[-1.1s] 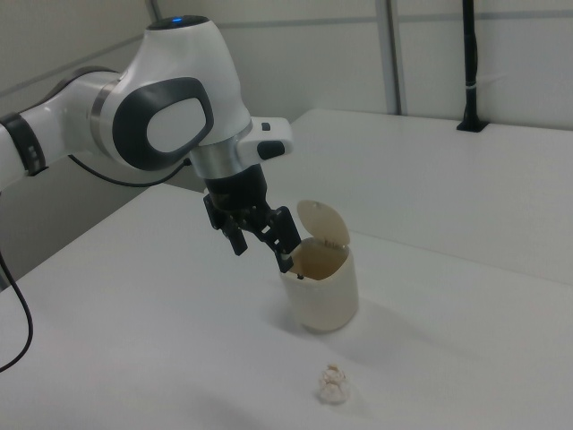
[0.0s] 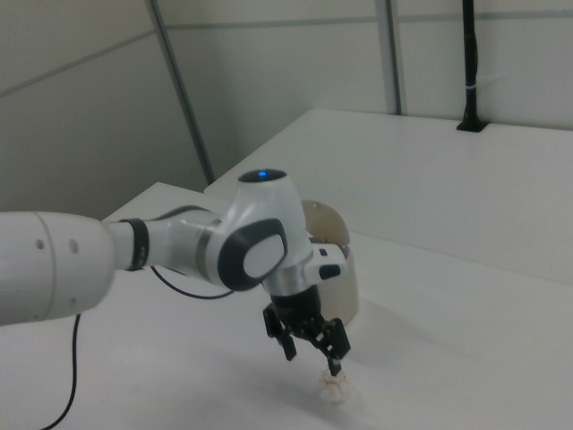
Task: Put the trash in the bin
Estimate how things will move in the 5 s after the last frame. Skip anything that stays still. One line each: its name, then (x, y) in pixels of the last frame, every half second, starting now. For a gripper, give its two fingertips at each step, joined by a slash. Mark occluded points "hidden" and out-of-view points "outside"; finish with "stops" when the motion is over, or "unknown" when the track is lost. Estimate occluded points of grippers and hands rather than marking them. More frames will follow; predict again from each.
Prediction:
crumpled white paper ball: (333, 384) (336, 371) (339, 358) (320, 286) (309, 245) hidden hidden hidden hidden hidden hidden
gripper: (334, 370)/(294, 357) (357, 393)/(326, 383) (353, 364)/(337, 359) (337, 273)/(323, 268) (318, 241)/(304, 237) (328, 243)/(295, 232) (307, 258)/(269, 245) (275, 264)/(236, 252) (263, 269)/(225, 256) stops

